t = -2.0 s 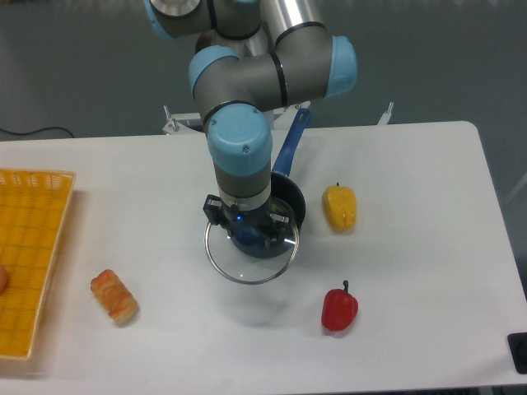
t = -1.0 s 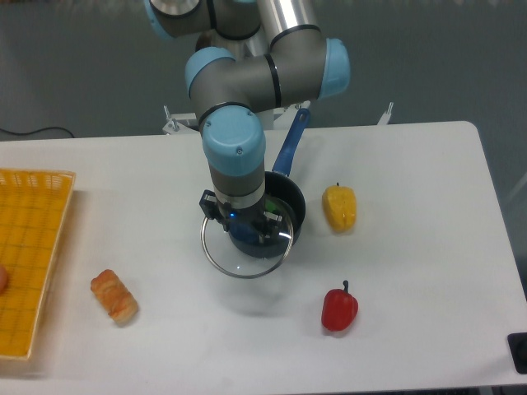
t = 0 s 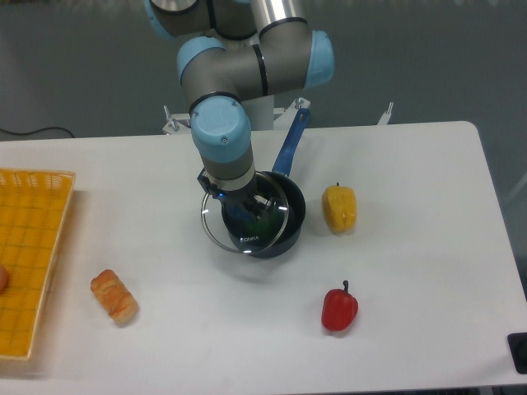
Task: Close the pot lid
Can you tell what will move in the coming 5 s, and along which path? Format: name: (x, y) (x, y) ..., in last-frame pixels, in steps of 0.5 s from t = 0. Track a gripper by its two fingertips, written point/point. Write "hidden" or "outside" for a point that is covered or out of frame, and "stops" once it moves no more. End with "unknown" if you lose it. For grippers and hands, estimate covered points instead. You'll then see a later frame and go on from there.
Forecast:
glass pot lid with blue knob: (245, 212) (246, 205) (250, 203) (252, 203) (254, 203) (257, 202) (258, 202) (259, 202) stops
gripper: (252, 215)/(231, 205) (251, 209)/(232, 198) (256, 207)/(238, 195) (259, 207)/(241, 194) (258, 208)/(241, 195) (262, 208)/(246, 193) (262, 207)/(246, 193) (264, 208)/(248, 193) stops

